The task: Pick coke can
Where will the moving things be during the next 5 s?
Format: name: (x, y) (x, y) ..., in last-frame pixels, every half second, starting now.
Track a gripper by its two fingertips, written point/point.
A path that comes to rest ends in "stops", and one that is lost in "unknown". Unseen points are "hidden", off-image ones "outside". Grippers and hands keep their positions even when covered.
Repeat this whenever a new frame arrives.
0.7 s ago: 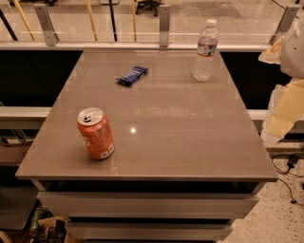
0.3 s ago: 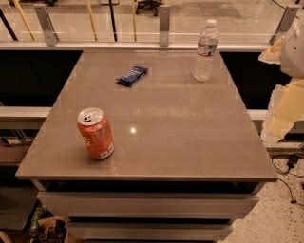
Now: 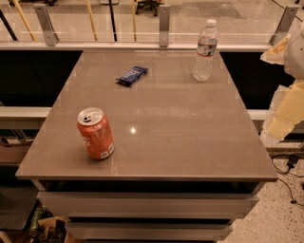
robot gripper: (262, 57)/(266, 143) (266, 61)/(261, 147) (255, 65)/(246, 150) (236, 70)/(225, 152) (216, 76)/(202, 153) (214, 73)/(199, 151) (208, 79)/(193, 155) (198, 87)/(180, 160) (187, 93)/(165, 163) (176, 98)/(152, 165) (161, 103)/(139, 167)

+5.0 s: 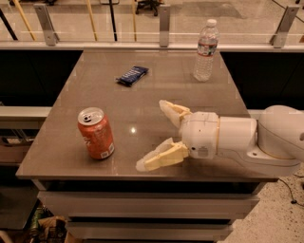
red coke can: (96, 133) (96, 133) (96, 133) (96, 133) (96, 133) (96, 133) (95, 135) (93, 136) (93, 133) (95, 127) (101, 114)
robot gripper: (161, 103)/(139, 167) (148, 104)/(128, 165) (137, 105)/(118, 165) (128, 105)/(108, 166) (120, 104)/(99, 168) (110, 109)/(91, 164) (103, 116)/(87, 156) (97, 121)/(85, 149) (97, 118)/(85, 146) (100, 112)/(88, 140) (106, 99)/(94, 126)

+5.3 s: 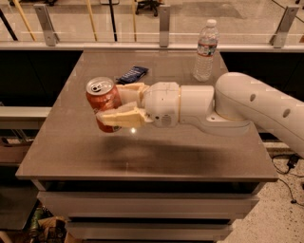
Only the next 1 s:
red coke can: (105, 104) (107, 88) (104, 74)
robot gripper: (110, 90)/(98, 117) (112, 74)/(101, 101) (110, 58)/(98, 88)

